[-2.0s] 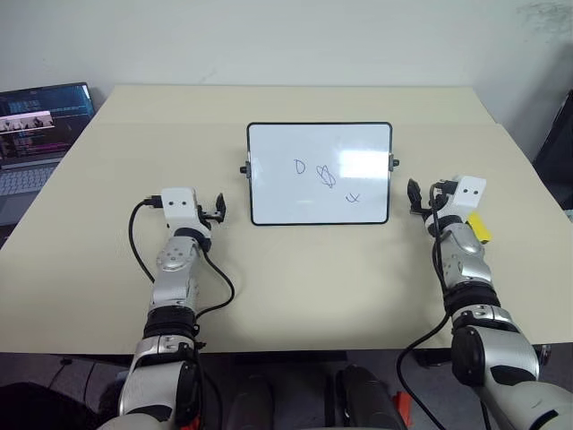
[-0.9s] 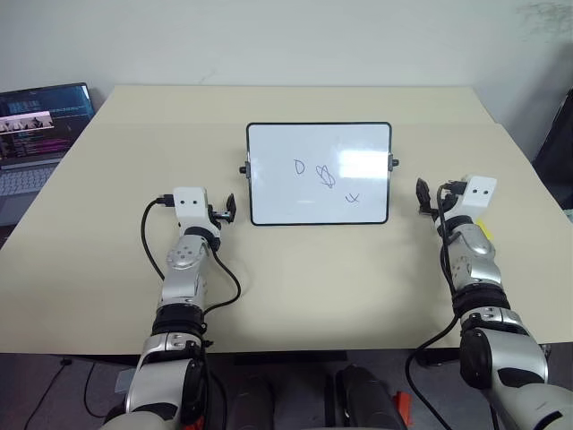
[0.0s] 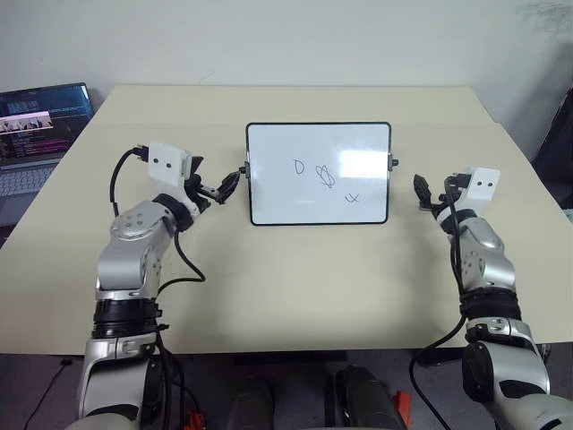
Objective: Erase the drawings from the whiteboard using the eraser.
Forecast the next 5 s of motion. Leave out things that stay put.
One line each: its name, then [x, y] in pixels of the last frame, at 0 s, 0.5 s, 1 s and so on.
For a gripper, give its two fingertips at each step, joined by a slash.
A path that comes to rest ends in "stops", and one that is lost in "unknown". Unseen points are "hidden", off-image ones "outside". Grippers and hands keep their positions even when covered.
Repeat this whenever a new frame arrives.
yellow and black eraser: hidden [475, 227] [475, 227] [475, 227] [475, 227] [473, 226] [472, 226] [464, 212] [451, 193] [416, 168] [322, 139]
left gripper: [240, 172]/[203, 158] [315, 209]/[290, 182] [343, 226]/[322, 196] [358, 238]/[339, 207] [373, 250]/[356, 218] [372, 253]/[355, 220] [371, 256]/[353, 223] [348, 245]/[329, 214] [311, 227]/[289, 200] [282, 211]/[256, 186] [276, 208]/[248, 183]
right gripper: [415, 174]/[455, 174] [427, 175]/[466, 171] [444, 187]/[477, 186] [457, 203]/[484, 201] [469, 219]/[492, 216] [468, 225]/[484, 218] [467, 229]/[478, 220] [459, 217]/[470, 207] [448, 199]/[459, 190] [414, 176]/[425, 165] [320, 150]/[332, 137]

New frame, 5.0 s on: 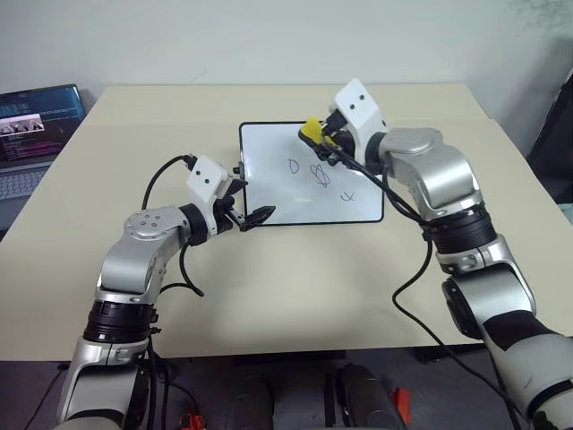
yellow and black eraser: [316, 137] [307, 118] [306, 127] [301, 147] [289, 153] [285, 172] [286, 177] [294, 147] [307, 98] [392, 145] [395, 170]
right gripper: [313, 148]/[326, 135] [305, 129]/[318, 115] [303, 137]/[315, 124] [298, 153]/[310, 143] [286, 159]/[298, 148] [283, 177]/[294, 166] [284, 182]/[295, 171] [292, 153]/[304, 142] [304, 107]/[319, 92] [391, 155]/[402, 140] [394, 178]/[405, 163]

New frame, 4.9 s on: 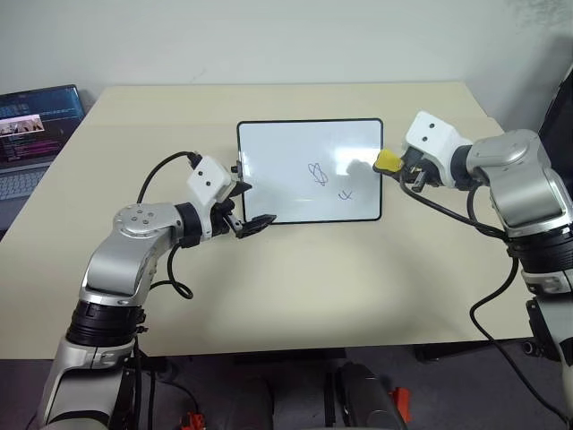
yellow and black eraser: [394, 166] [397, 181] [393, 183] [392, 182] [387, 179] [381, 173] [381, 169] [341, 161] [322, 157] [316, 179] [319, 172]
right gripper: [393, 174]/[404, 159] [397, 189]/[406, 175] [392, 191]/[403, 177] [390, 191]/[402, 177] [385, 189]/[398, 174] [378, 183]/[392, 169] [377, 180]/[390, 166] [338, 171]/[351, 158] [319, 165]/[331, 153] [312, 185]/[325, 175] [315, 178]/[328, 168]

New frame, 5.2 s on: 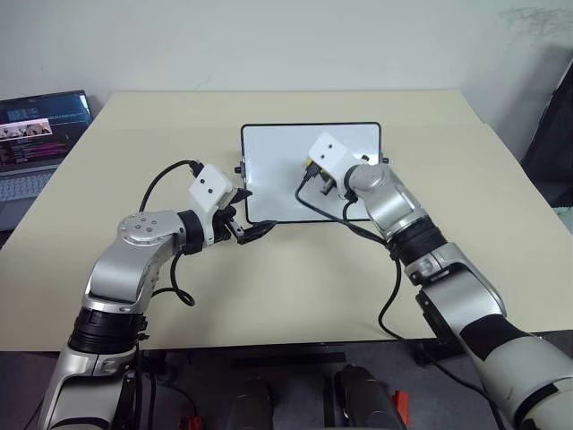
yellow and black eraser: [321, 169] [321, 156] [328, 164] [356, 167] [366, 169] [375, 171] [374, 172] [370, 172] [363, 171] [350, 180] [334, 202]
right gripper: [316, 175]/[329, 165] [317, 163]/[330, 152] [324, 174]/[338, 162] [352, 178]/[366, 167] [361, 180]/[376, 169] [371, 182]/[386, 172] [370, 184]/[385, 173] [365, 184]/[380, 173] [358, 181]/[373, 171] [346, 188]/[359, 177] [330, 210]/[343, 199]

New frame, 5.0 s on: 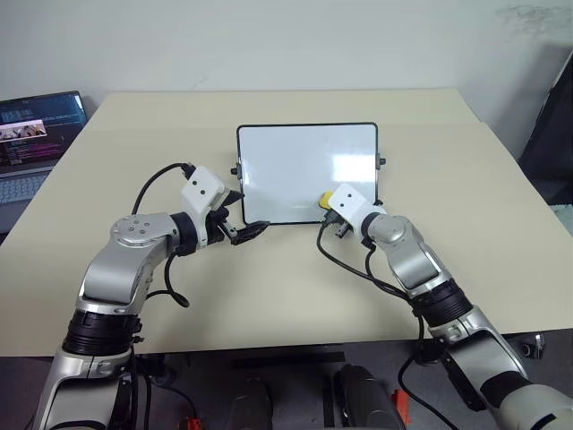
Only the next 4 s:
yellow and black eraser: [334, 202] [352, 183] [400, 153] [459, 154] [475, 205] [483, 217] [492, 230] [487, 227] hidden
left gripper: [269, 222]/[244, 195] [270, 221]/[245, 193] [275, 220]/[251, 192] [284, 222]/[261, 193] [295, 225]/[273, 196] [308, 234]/[290, 202] [321, 242]/[306, 208] [300, 217]/[278, 187] [258, 178]/[224, 159]
right gripper: [330, 210]/[343, 199] [347, 189]/[361, 179] [394, 160]/[410, 150] [452, 163]/[469, 153] [465, 213]/[483, 202] [465, 226]/[488, 211] [465, 238]/[492, 219] [443, 206]/[476, 190] [425, 179]/[460, 170]

